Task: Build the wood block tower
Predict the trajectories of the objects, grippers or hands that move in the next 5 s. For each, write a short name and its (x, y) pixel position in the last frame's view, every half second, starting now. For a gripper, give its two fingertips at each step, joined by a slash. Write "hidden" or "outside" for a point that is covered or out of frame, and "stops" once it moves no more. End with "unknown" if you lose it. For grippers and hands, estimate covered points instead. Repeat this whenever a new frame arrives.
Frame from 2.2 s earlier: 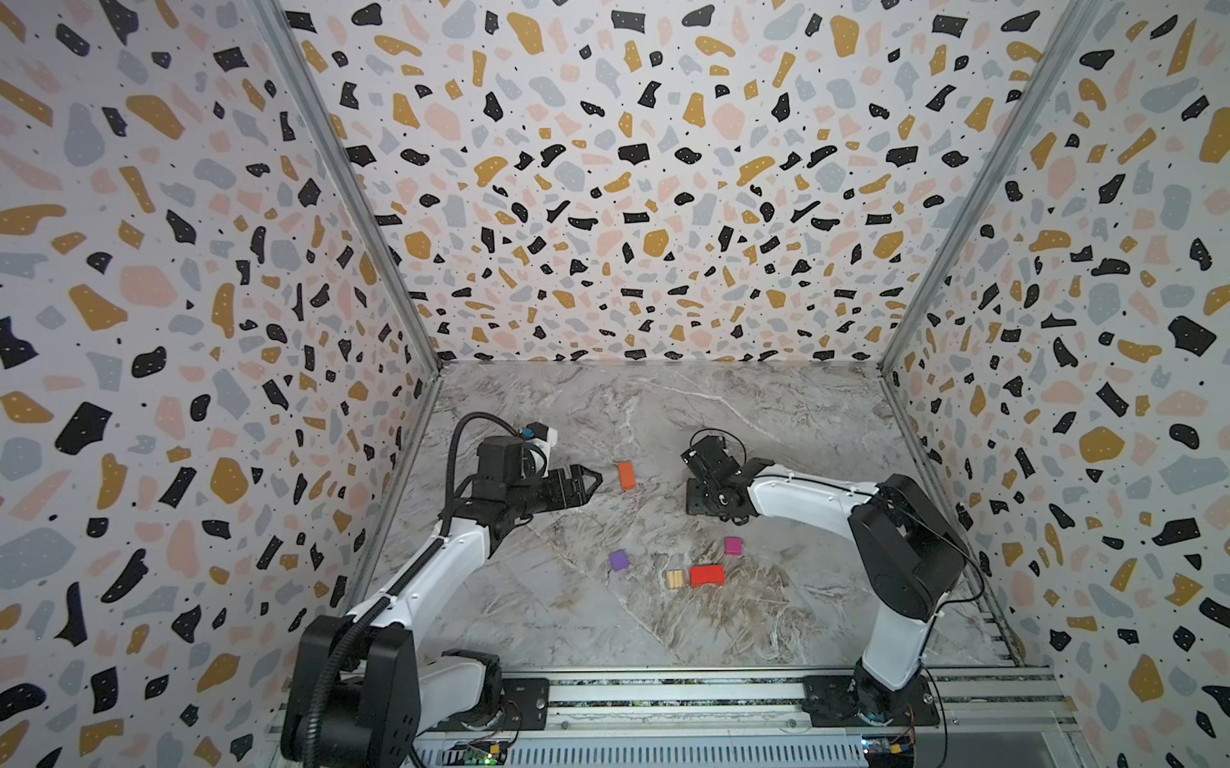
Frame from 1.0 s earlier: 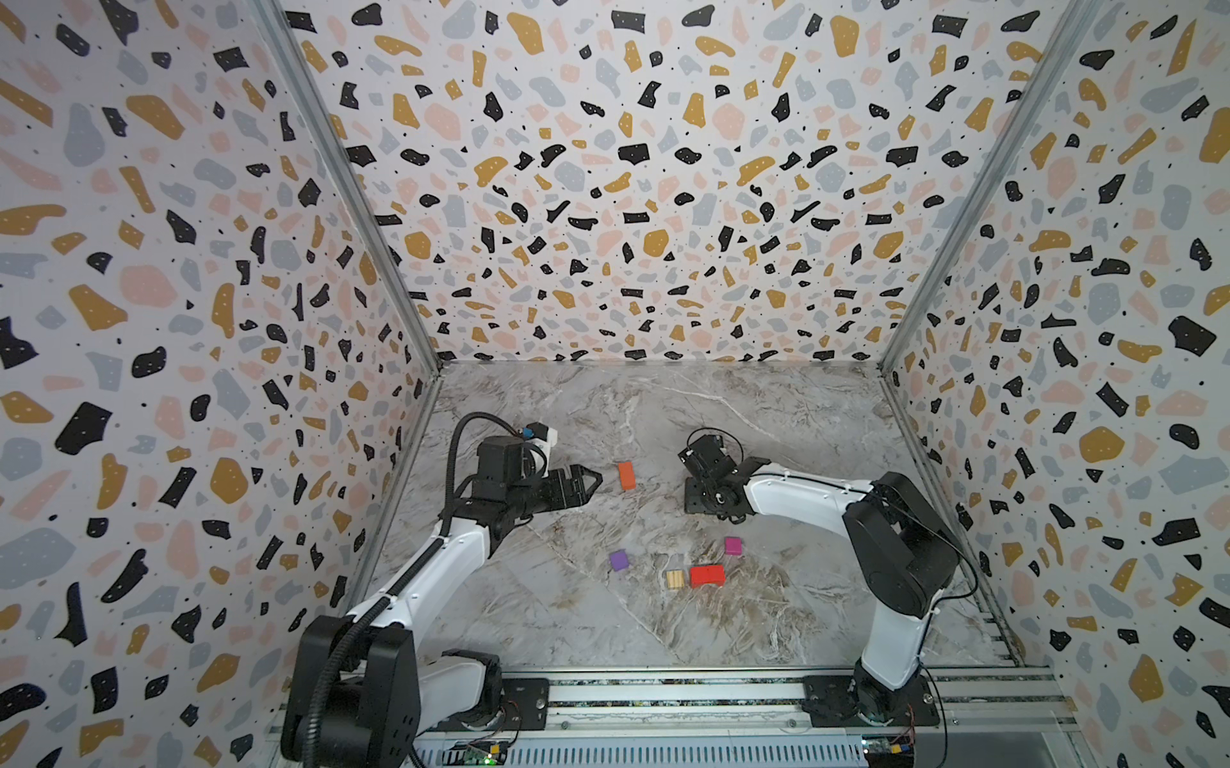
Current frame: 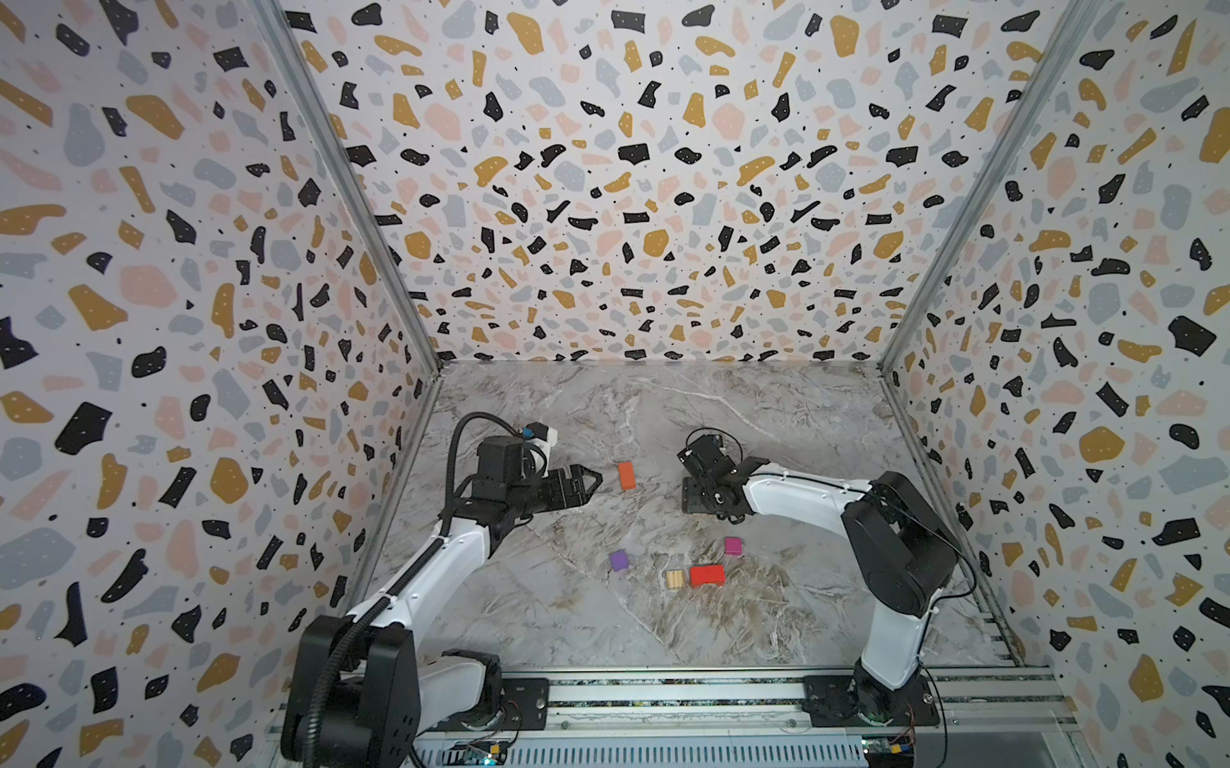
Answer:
right gripper: (694, 513)/(694, 493) (692, 511)/(692, 488) (692, 511)/(692, 488) (690, 508)/(690, 484) (682, 503)/(680, 475) (680, 527)/(671, 498) (694, 570)/(680, 542) (712, 610)/(693, 583) (708, 614)/(689, 587) (703, 611)/(686, 586) (702, 605)/(688, 577)

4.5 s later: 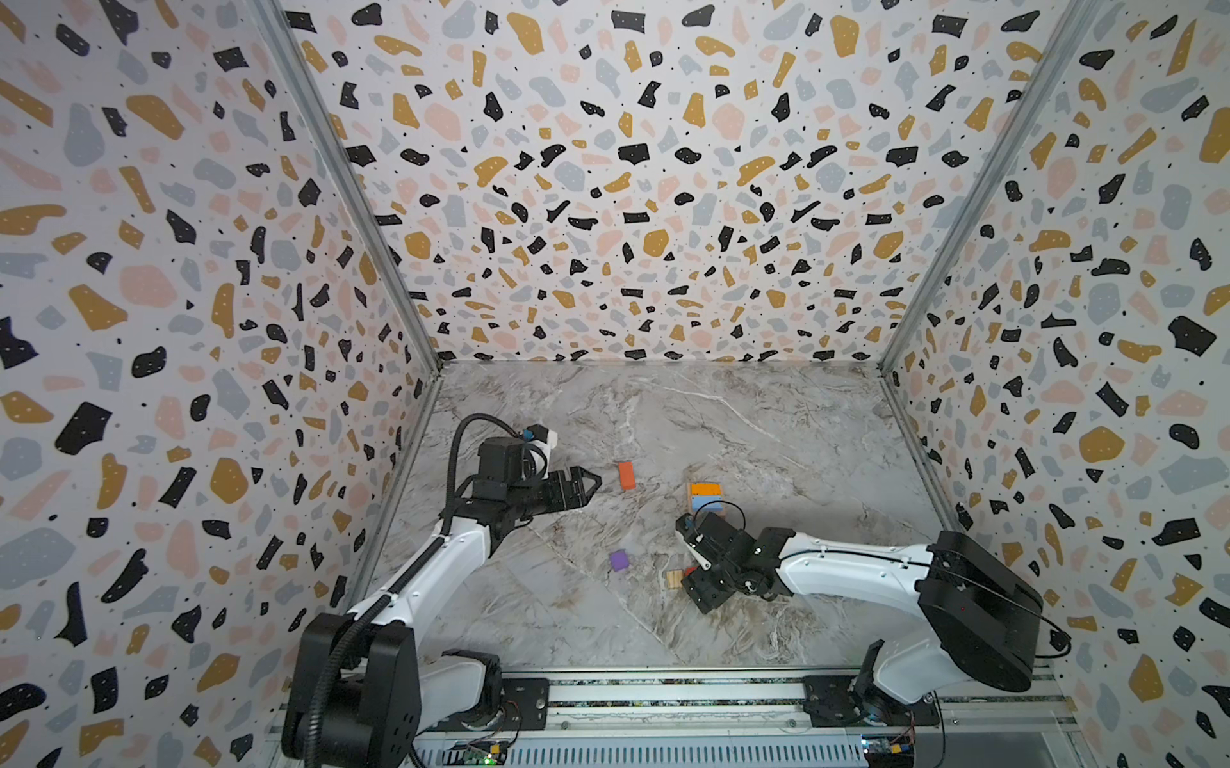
right gripper: (703, 611)/(686, 586) (702, 605)/(688, 577) (700, 599)/(689, 569) (697, 597)/(687, 566) (697, 601)/(683, 572) (703, 604)/(685, 578) (708, 601)/(688, 576) (713, 593)/(695, 571) (719, 584)/(701, 563) (723, 586)/(705, 566) (725, 586)/(709, 570)

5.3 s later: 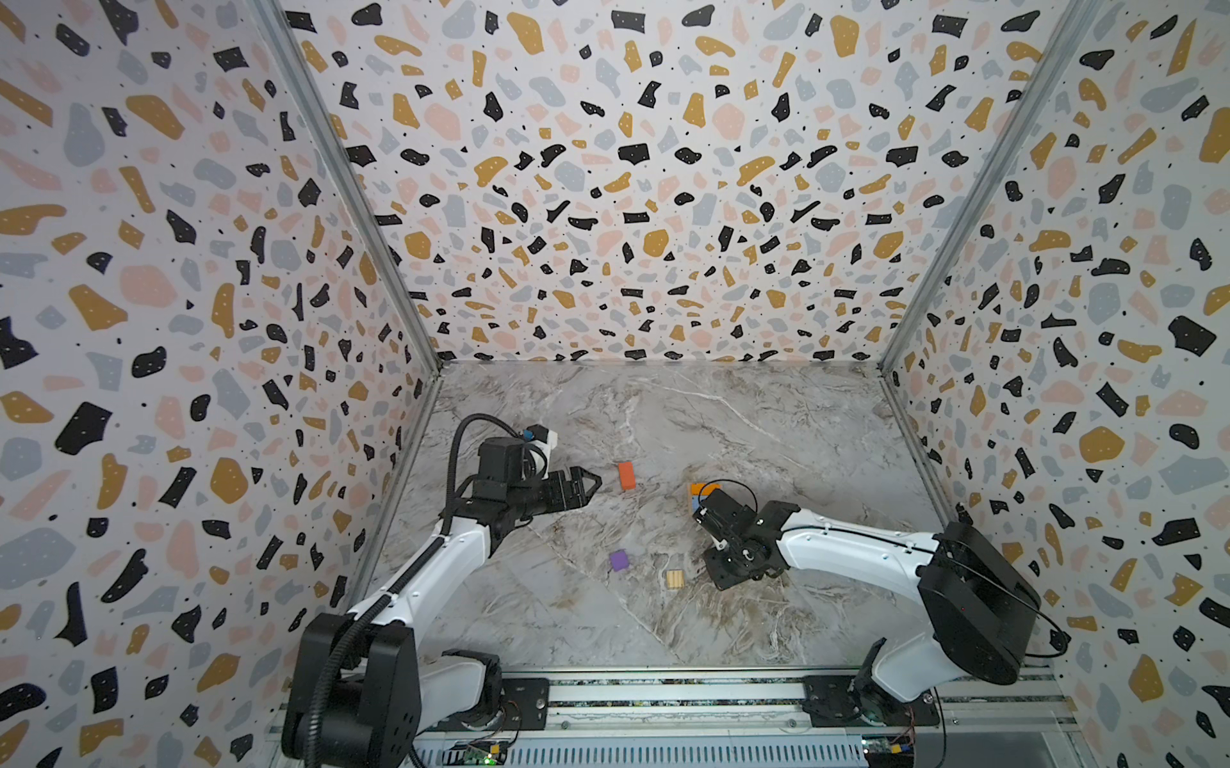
right gripper: (726, 586)/(711, 572) (725, 579)/(710, 569) (721, 554)/(706, 547) (724, 515)/(707, 511) (721, 504)/(703, 503) stops

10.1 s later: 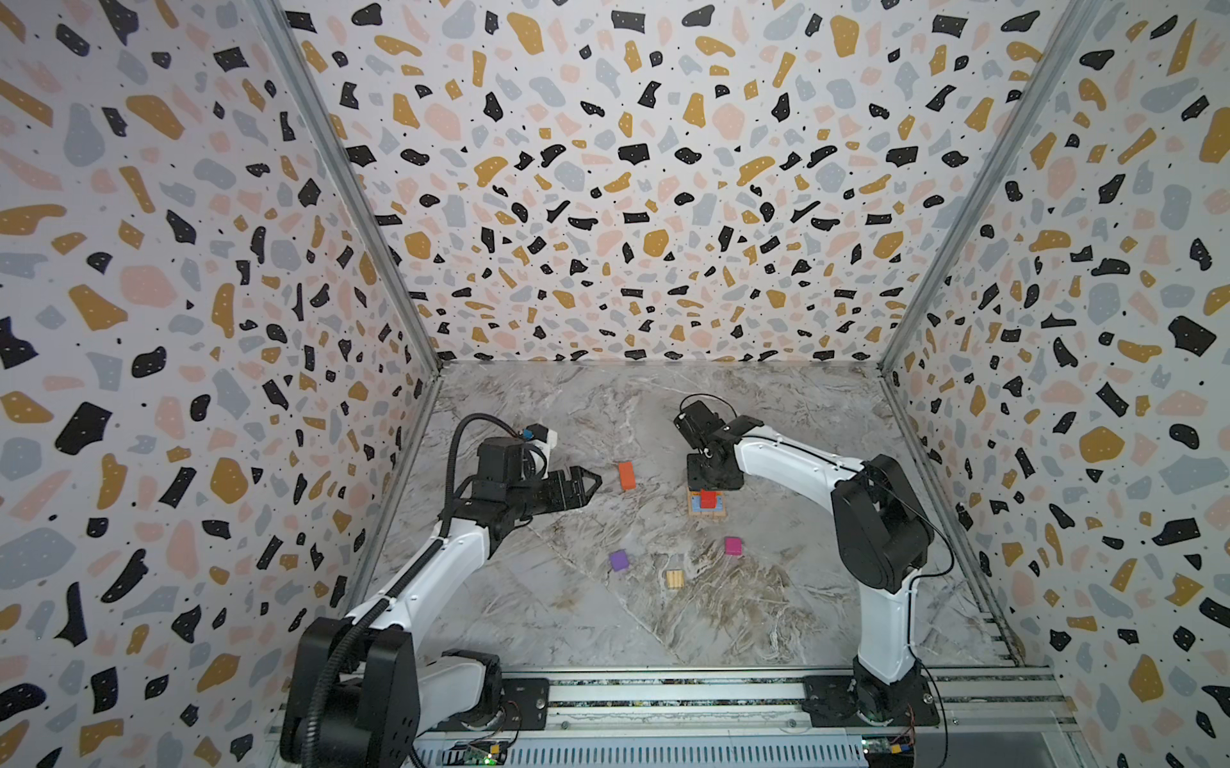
right gripper: (717, 488)/(694, 488) (717, 488)/(694, 488) (715, 485)/(690, 484) (692, 475)/(670, 467) (650, 464)/(636, 446) (638, 476)/(622, 463) (635, 480)/(617, 471) (633, 482)/(614, 476) (632, 482)/(615, 478) (632, 482)/(616, 479) (639, 474)/(624, 471)

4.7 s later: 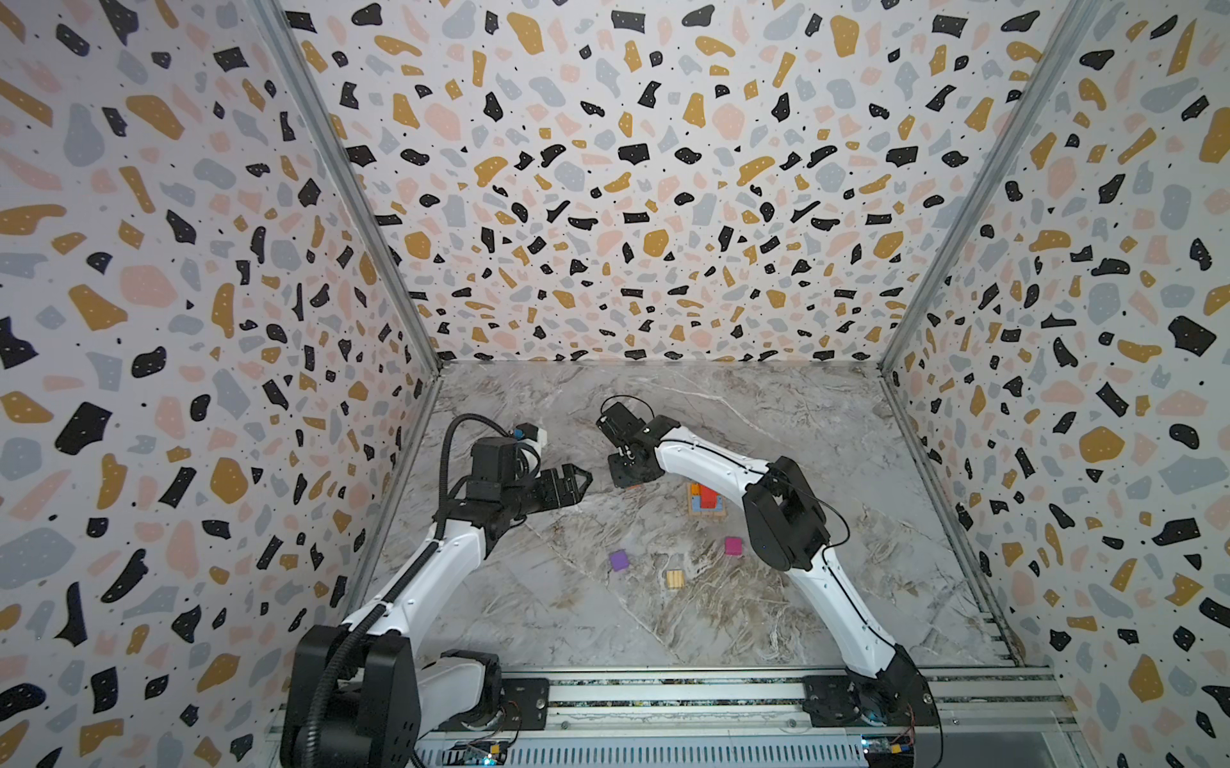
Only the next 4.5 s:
right gripper: (632, 482)/(617, 480) (643, 469)/(628, 466) (661, 463)/(644, 461) (690, 481)/(673, 479) (713, 495)/(696, 493) stops

